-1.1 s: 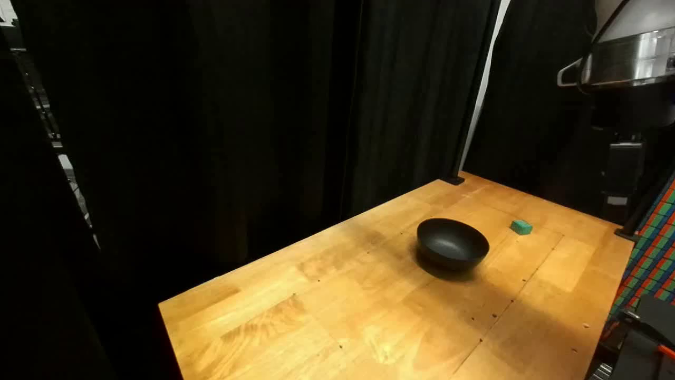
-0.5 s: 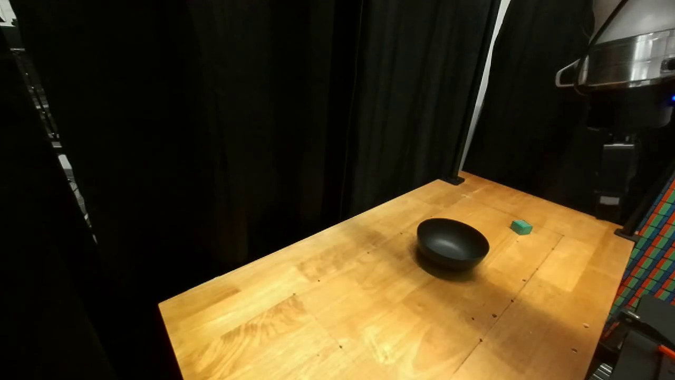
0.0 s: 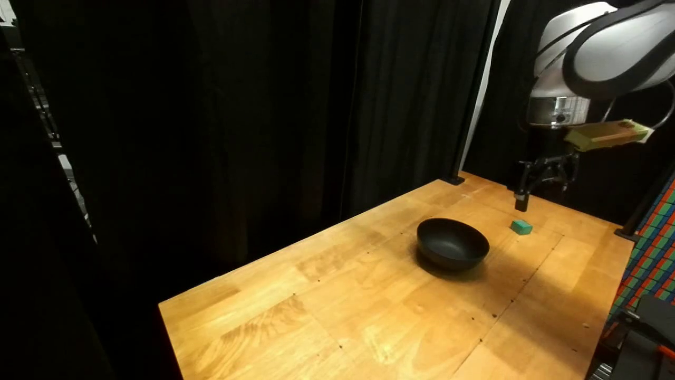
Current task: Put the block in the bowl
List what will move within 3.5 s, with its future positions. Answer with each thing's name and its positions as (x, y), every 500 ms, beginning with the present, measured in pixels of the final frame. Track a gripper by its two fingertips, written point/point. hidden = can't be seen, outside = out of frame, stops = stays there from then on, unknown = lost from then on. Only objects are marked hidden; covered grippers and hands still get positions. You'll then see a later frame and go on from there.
green block: (521, 227) (521, 227) (521, 227) (521, 227) (521, 227) (513, 222) (491, 211) (477, 204)
gripper: (554, 202)/(523, 210) (538, 208)/(505, 208) (529, 219)/(497, 213) (532, 223)/(503, 213) (537, 232)/(509, 222) (525, 228)/(512, 223) (499, 208)/(483, 203) (484, 215)/(460, 210)

